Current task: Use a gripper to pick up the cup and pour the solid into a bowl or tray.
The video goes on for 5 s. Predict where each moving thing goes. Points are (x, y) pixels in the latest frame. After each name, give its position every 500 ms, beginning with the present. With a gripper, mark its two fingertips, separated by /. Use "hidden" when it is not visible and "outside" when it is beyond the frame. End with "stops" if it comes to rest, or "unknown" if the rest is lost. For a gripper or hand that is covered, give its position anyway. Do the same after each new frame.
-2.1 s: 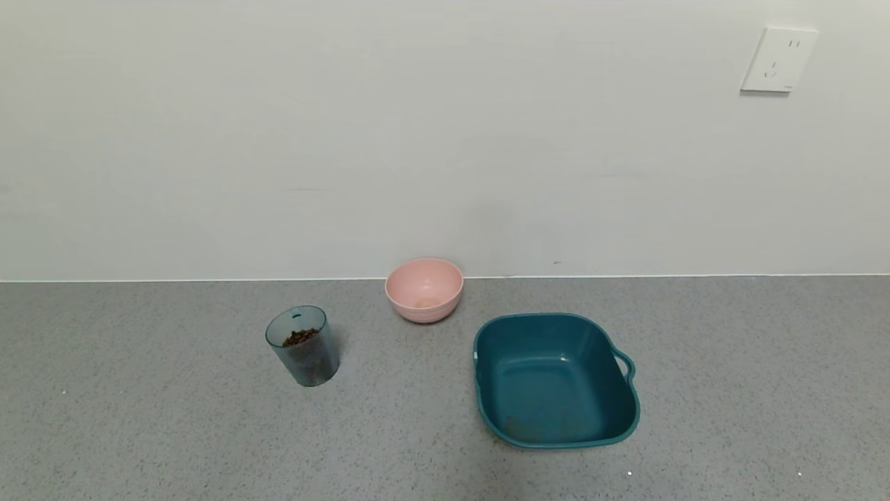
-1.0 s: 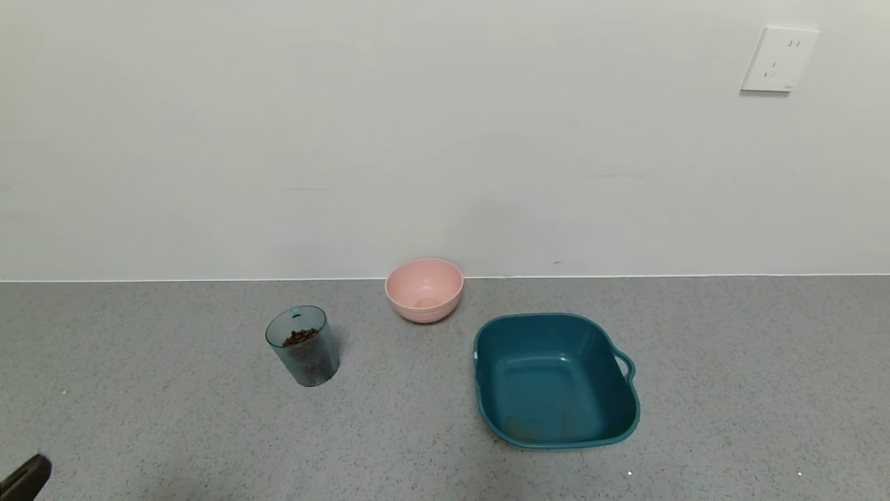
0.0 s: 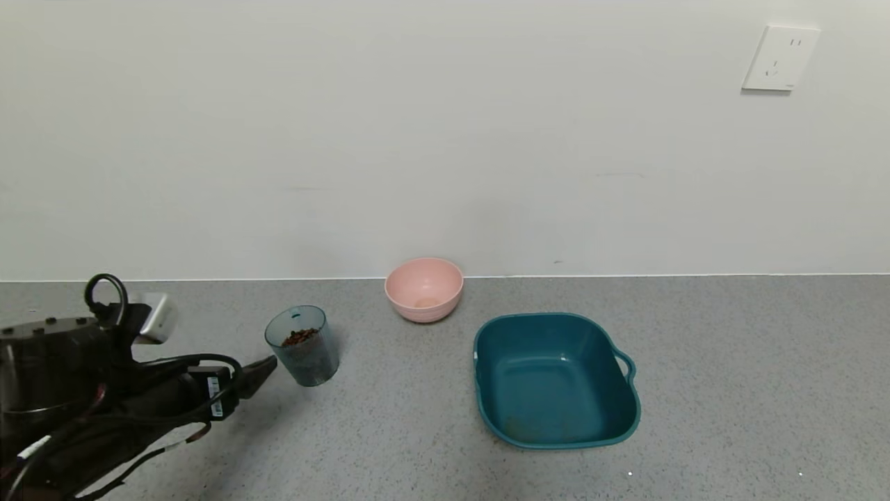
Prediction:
translucent blue cup: (303, 345) (303, 345) (303, 345) (303, 345) (303, 345) (303, 345) (303, 345) (303, 344) (302, 341) (317, 319) (339, 301)
brown coffee beans: (306, 351) (306, 351) (306, 351) (306, 351) (306, 351) (306, 351) (306, 351) (306, 350) (305, 345) (319, 323) (331, 306)
robot's left gripper: (191, 359)/(266, 358) (239, 381)/(305, 385) (260, 382)/(321, 386) (268, 388)/(326, 391) (274, 363)/(332, 366) (277, 353)/(334, 355) (279, 346)/(335, 348) (287, 345)/(330, 346) (287, 343)/(329, 344) (293, 329)/(337, 335) (312, 293)/(358, 305)

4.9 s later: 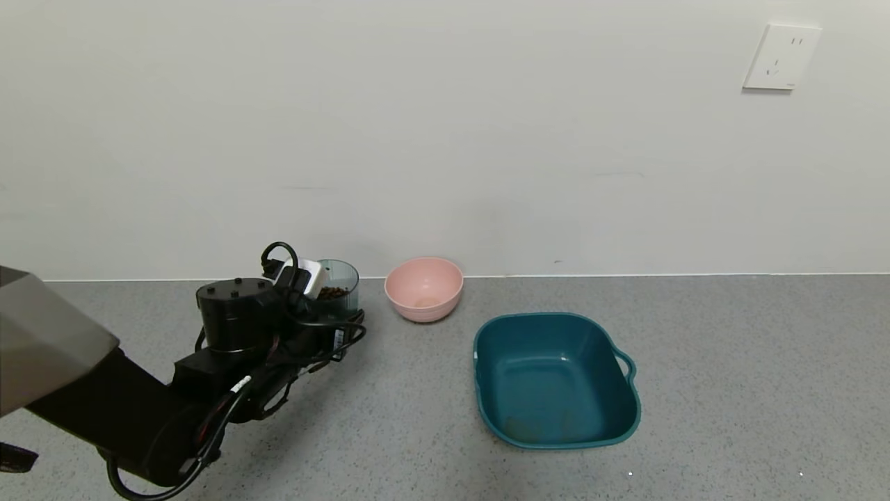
translucent blue cup: (330, 302) (365, 297) (401, 292) (436, 286) (459, 291) (466, 301) (466, 307) (472, 308) (483, 313) (491, 316) (489, 319)
brown coffee beans: (331, 306) hidden hidden hidden hidden hidden hidden (466, 314) (478, 320) (497, 331) (521, 365)
robot's left gripper: (307, 303)/(353, 314) (338, 277)/(384, 296) (372, 268)/(414, 298) (396, 269)/(432, 306) (426, 271)/(453, 312) (440, 279)/(459, 322) (444, 281)/(455, 327) (455, 280)/(459, 326) (470, 284)/(468, 331) (481, 286)/(474, 332) (480, 287)/(469, 333)

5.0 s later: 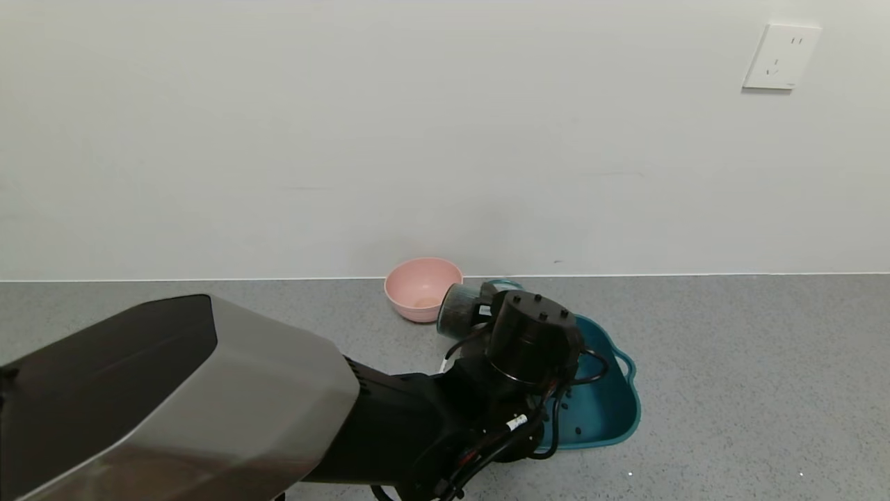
translucent blue cup: (489, 319) (488, 320) (487, 321) (486, 322) (487, 326) (492, 332) (491, 332) (492, 328) (494, 323) (495, 313) (491, 295)
brown coffee beans: (521, 365) (536, 386) (548, 405) stops
robot's left gripper: (480, 287)/(469, 333) (480, 290)/(468, 336) (479, 291)/(467, 337) (479, 290)/(467, 336) (480, 294)/(466, 340) (485, 300)/(469, 347) (484, 301)/(467, 347) (485, 295)/(474, 341) (480, 297)/(478, 344) (478, 288)/(487, 335) (464, 275)/(486, 320)

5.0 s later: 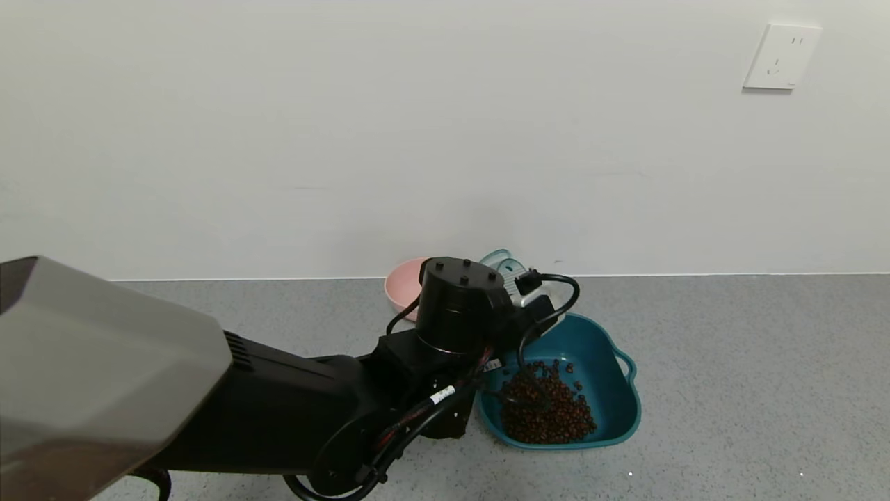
translucent blue cup: (491, 295) (449, 283) (383, 280) (331, 283) (316, 300) (323, 321) (327, 332) (329, 337) stops
robot's left gripper: (464, 275)/(486, 320) (419, 276)/(462, 311) (364, 285)/(417, 304) (316, 275)/(370, 282) (292, 295)/(342, 296) (308, 326)/(352, 325) (311, 335)/(353, 335) (309, 339)/(355, 339) (306, 343)/(358, 343) (279, 339)/(341, 340) (218, 330)/(296, 332)

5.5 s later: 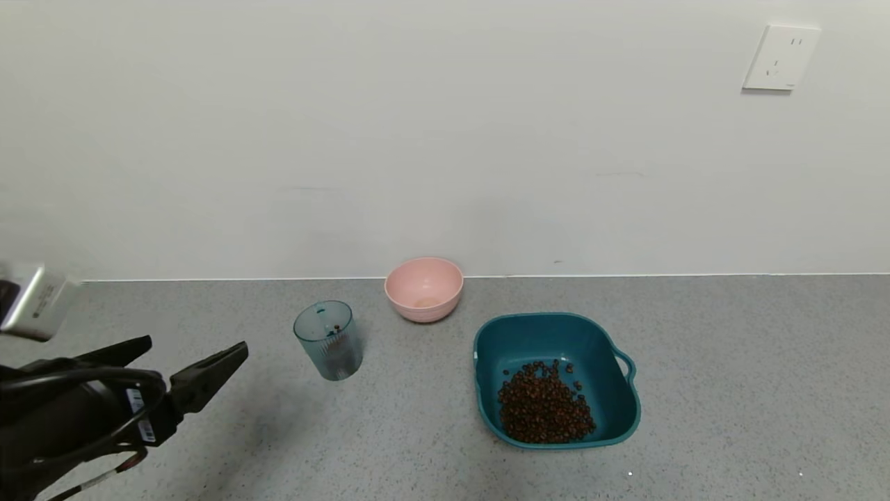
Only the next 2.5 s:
robot's left gripper: (148, 339)/(240, 343) (34, 382)/(145, 393) outside outside outside outside

